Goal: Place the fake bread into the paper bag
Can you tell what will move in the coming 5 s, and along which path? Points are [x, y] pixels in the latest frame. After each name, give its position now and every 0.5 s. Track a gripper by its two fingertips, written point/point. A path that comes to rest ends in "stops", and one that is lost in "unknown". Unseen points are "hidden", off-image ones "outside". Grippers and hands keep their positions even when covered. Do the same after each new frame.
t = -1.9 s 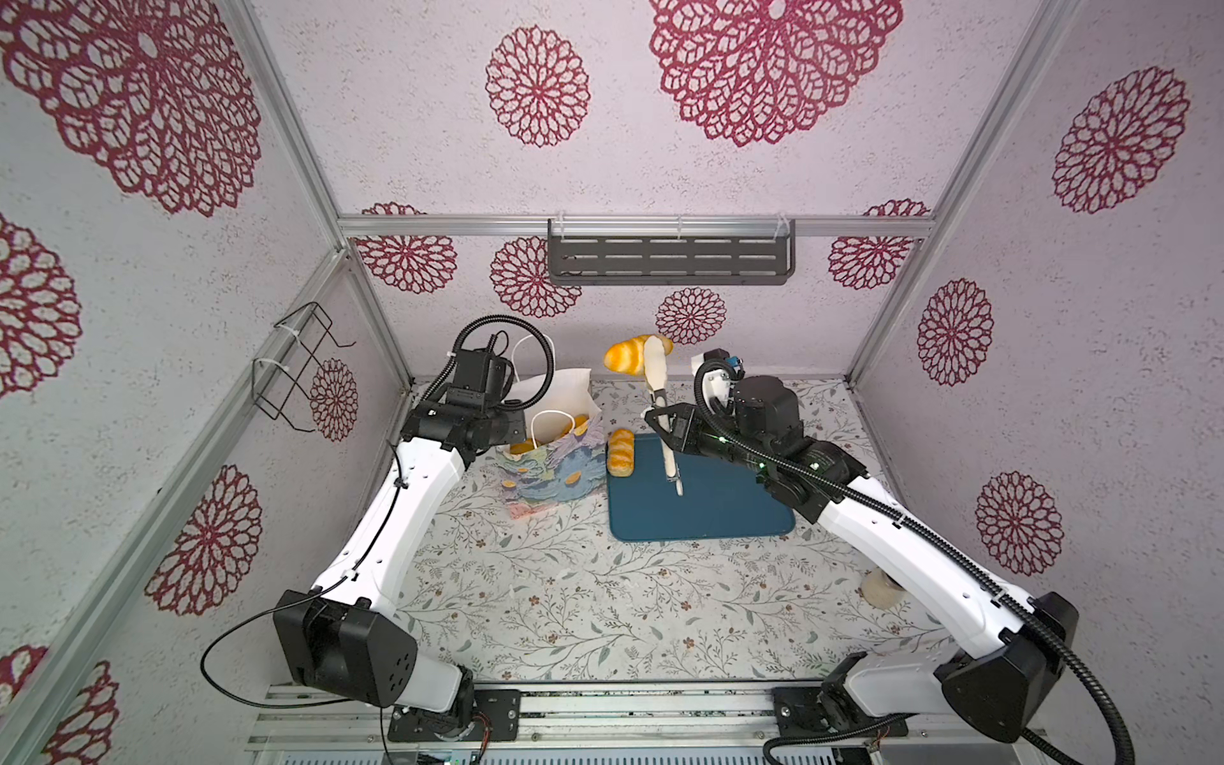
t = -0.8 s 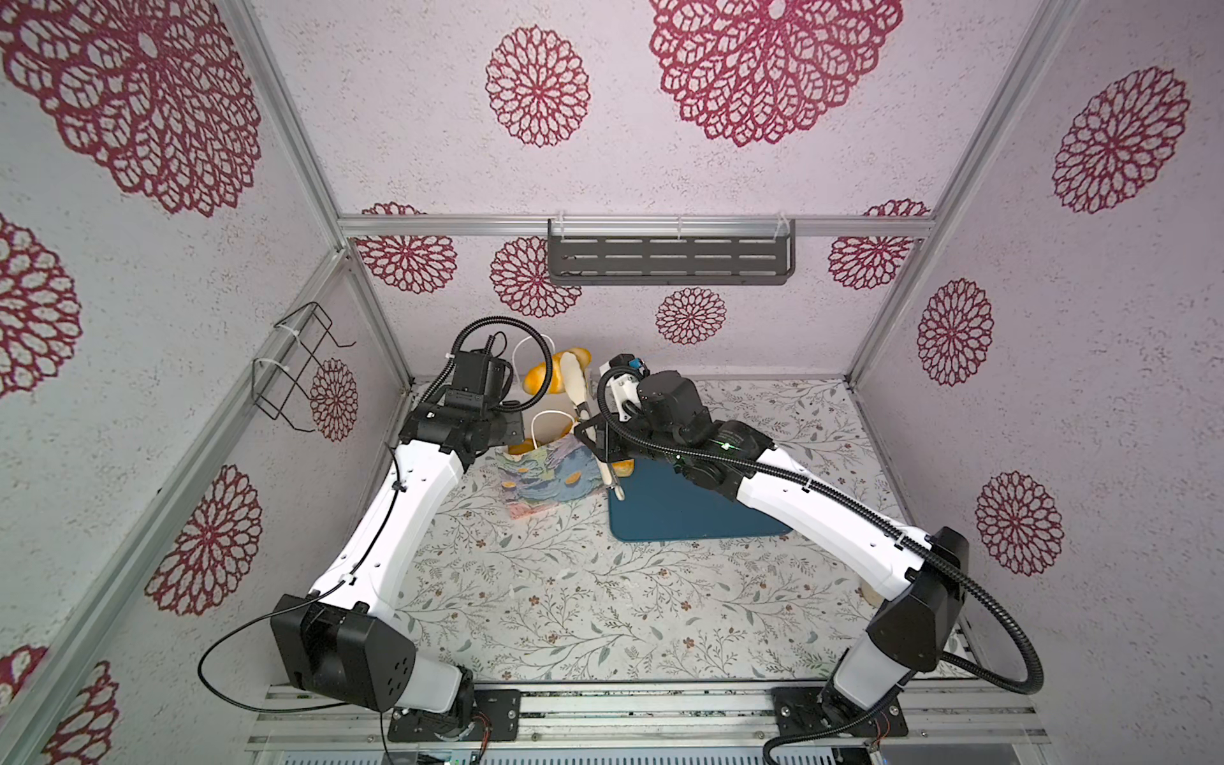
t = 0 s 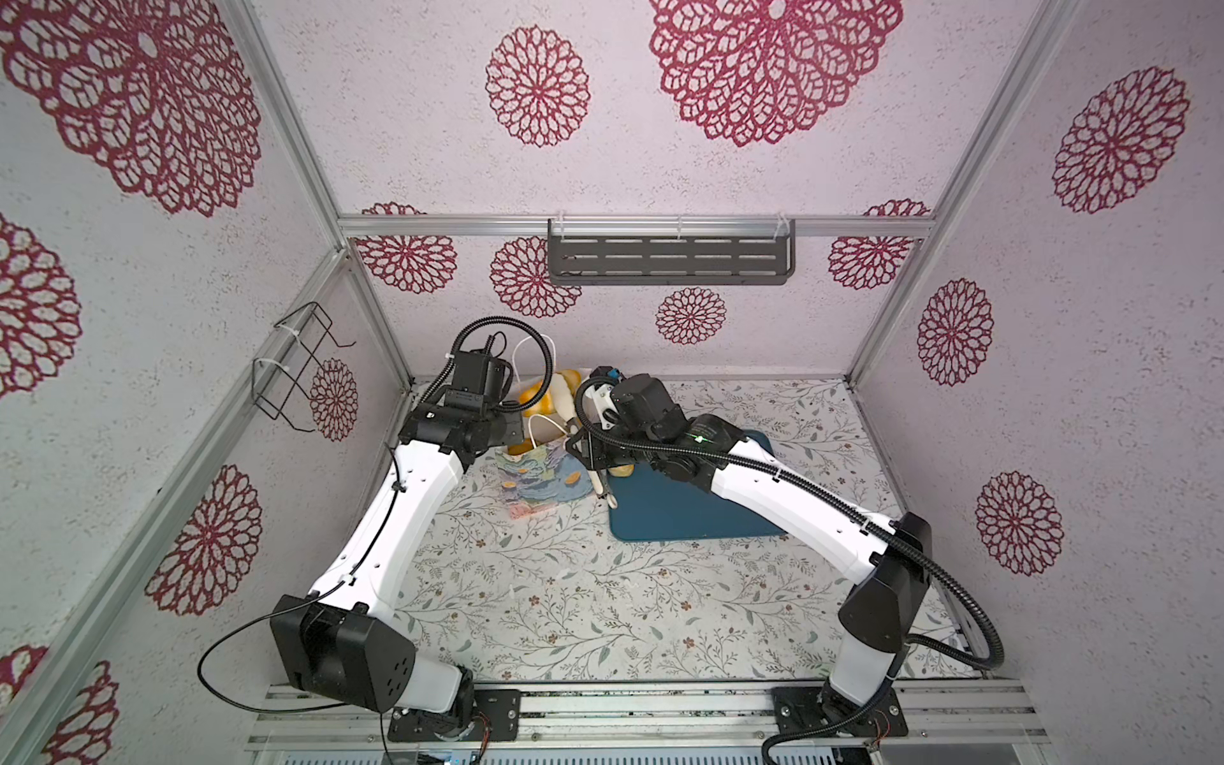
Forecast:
yellow striped croissant: [547, 394] [547, 404] [540, 429] stops
white kitchen tongs: [581, 440] [581, 444] [581, 438] [595, 430] [610, 422] [631, 419] [661, 444] [663, 455] [649, 457] [645, 461] [641, 463]
robot's right gripper: [567, 447]/[576, 446] [568, 452]/[577, 450] [565, 446]/[580, 444] [567, 445]/[582, 443] [582, 433]/[598, 431] [617, 423]/[634, 422] [651, 438]/[670, 437] [652, 464]/[673, 460] [640, 465]/[660, 460] [637, 474]/[657, 469] [630, 473]/[649, 469]

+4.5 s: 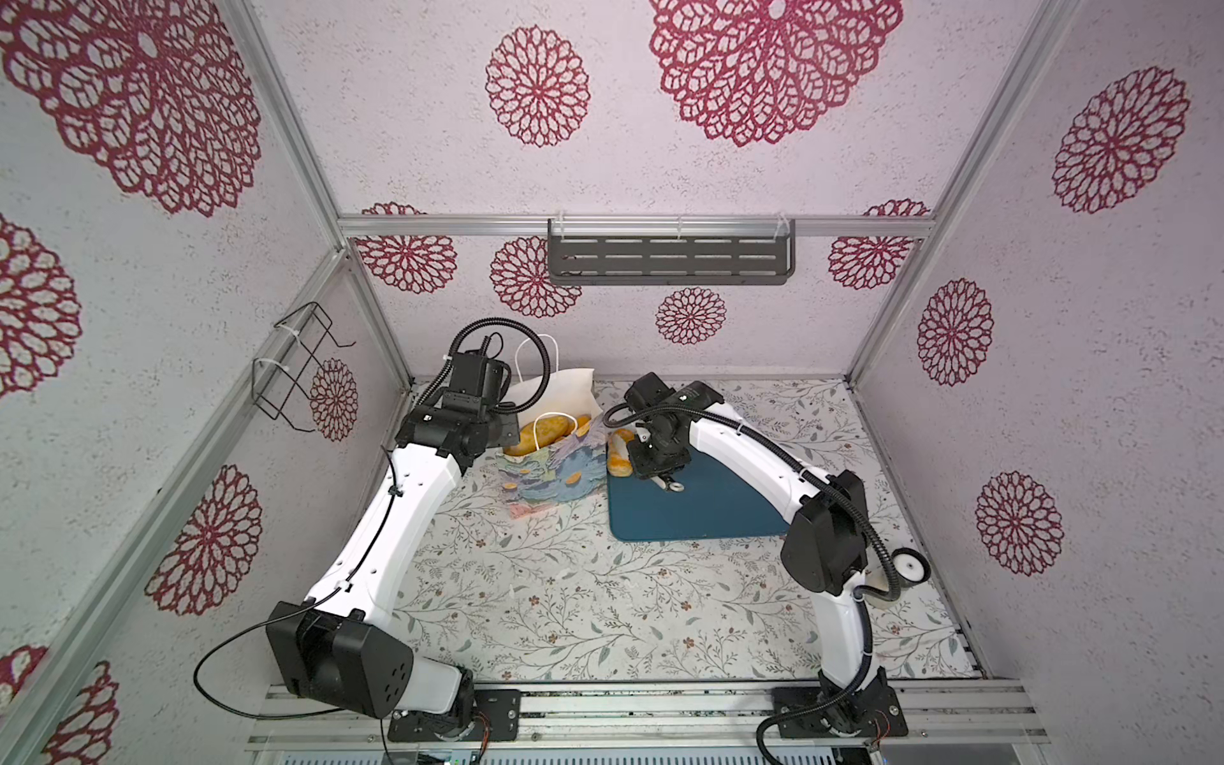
small bread loaf: [620, 451] [620, 451] [621, 450] [626, 451] [634, 455] [644, 460] [651, 450] [656, 435] [653, 426] [642, 407] [622, 369]
white kitchen tongs: [645, 461] [640, 464] [641, 465] [646, 469] [653, 475] [662, 484] [668, 481] [674, 471] [670, 467] [664, 455] [647, 426]
robot's right gripper: [637, 474]/[657, 469] [629, 473]/[648, 469] [630, 478]/[648, 474] [636, 476]/[647, 474] [642, 483]/[651, 481] [654, 492]/[663, 491] [658, 484]/[667, 485] [662, 474]/[671, 475] [655, 470]/[664, 471] [648, 458]/[658, 458] [633, 437]/[642, 437]

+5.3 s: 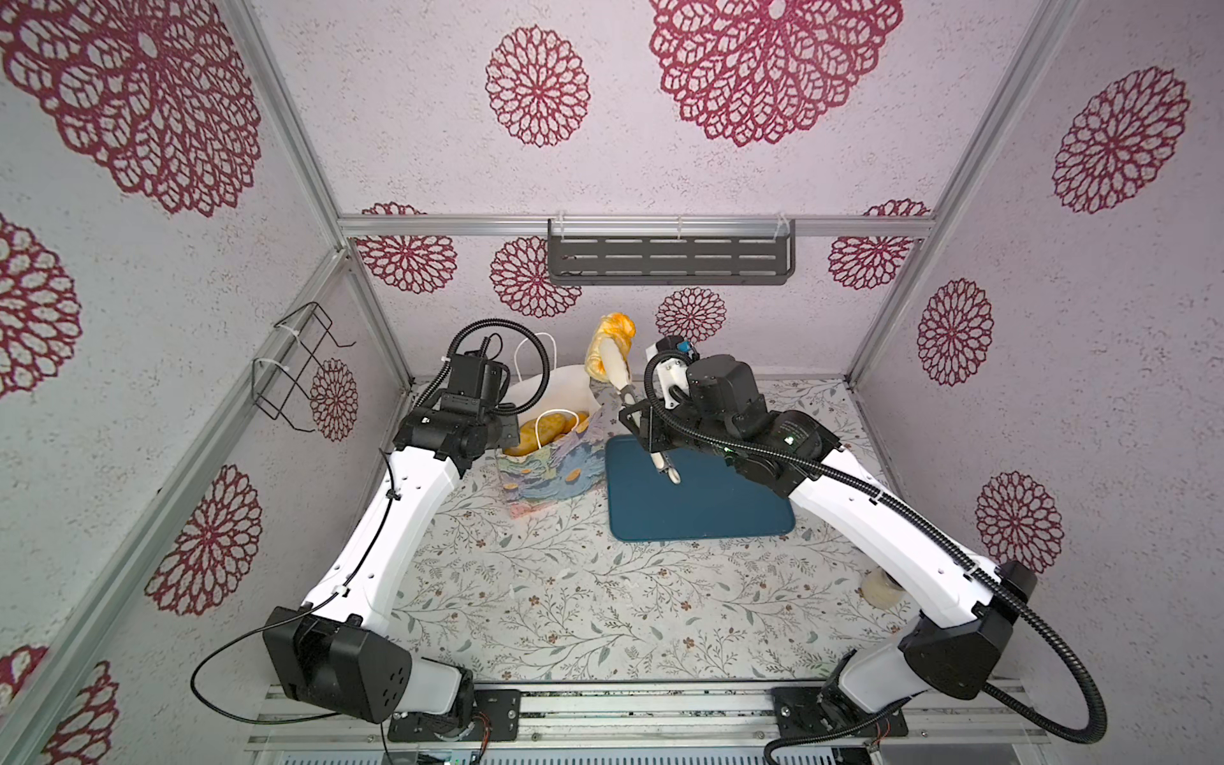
small bread loaf: [610, 346] [571, 349] [553, 365] [546, 381] [542, 401] [538, 421] [547, 431] stops
white kitchen tongs: [637, 409] [602, 411] [587, 425] [584, 432] [583, 437] [582, 443] [591, 436] [628, 417] [693, 424] [739, 442] [779, 462]
robot's left gripper: [494, 424]/[496, 424] [494, 424]/[496, 424] [495, 424]/[496, 424] [495, 425]/[497, 424] [495, 425]/[497, 424] [495, 425]/[497, 424] [496, 425]/[497, 424] [496, 425]/[498, 424] [487, 423]/[507, 420] [450, 416]/[506, 404] [427, 446]/[481, 425]
robot's right gripper: [620, 416]/[630, 415] [578, 421]/[588, 419] [571, 430]/[580, 427] [566, 441]/[576, 438] [570, 455]/[579, 452] [567, 452]/[581, 449] [573, 443]/[588, 440] [606, 421]/[621, 418] [682, 427]/[697, 426] [732, 437]/[749, 436] [769, 455]/[788, 454]

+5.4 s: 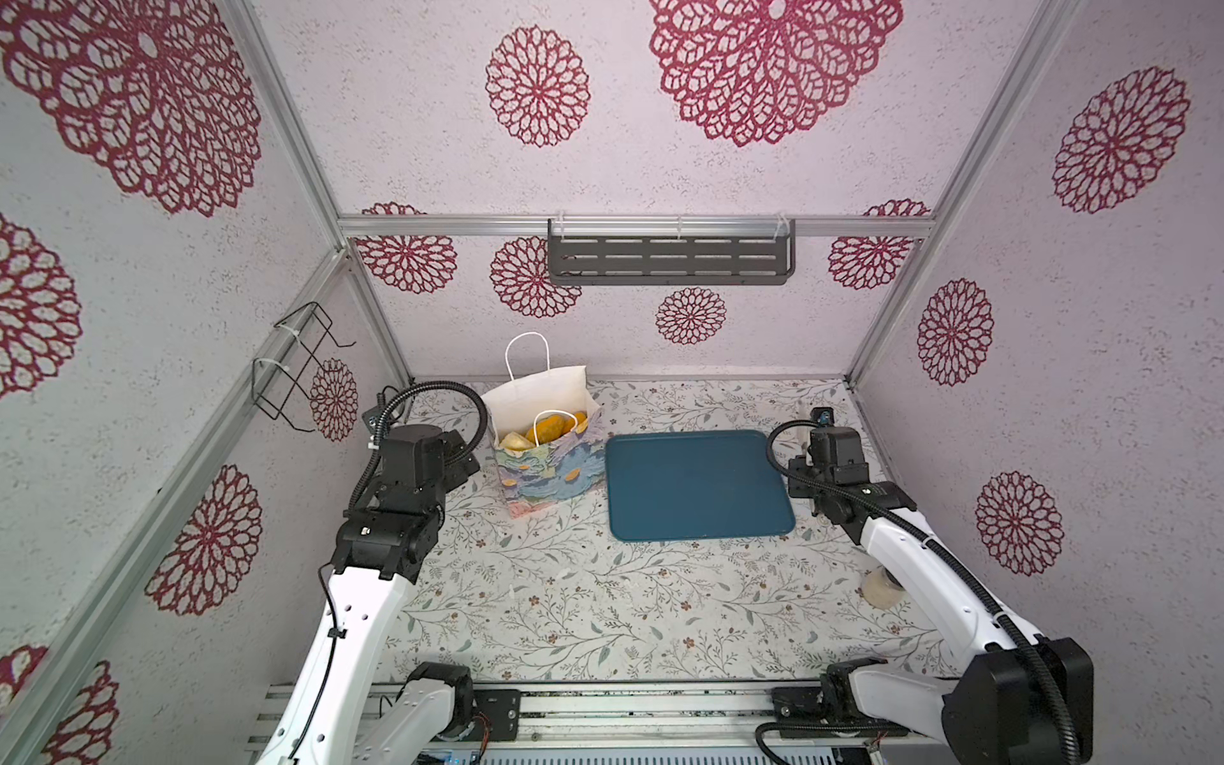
white kitchen tongs: [811, 478] [818, 492] [818, 500] stops
robot's left gripper: [399, 472]/[452, 441] [391, 501]/[442, 467] [395, 515]/[442, 479] [385, 519]/[429, 481] [376, 523]/[419, 485] [390, 522]/[434, 493] [394, 494]/[438, 470] [411, 482]/[456, 466] [415, 480]/[460, 466] stops
robot's right gripper: [801, 467]/[818, 467] [815, 483]/[832, 485] [812, 500]/[831, 501] [804, 499]/[846, 504] [807, 476]/[857, 488] [798, 490]/[845, 503] [810, 484]/[857, 501] [814, 488]/[862, 505] [801, 488]/[849, 499] [795, 480]/[843, 488] [794, 480]/[843, 488]

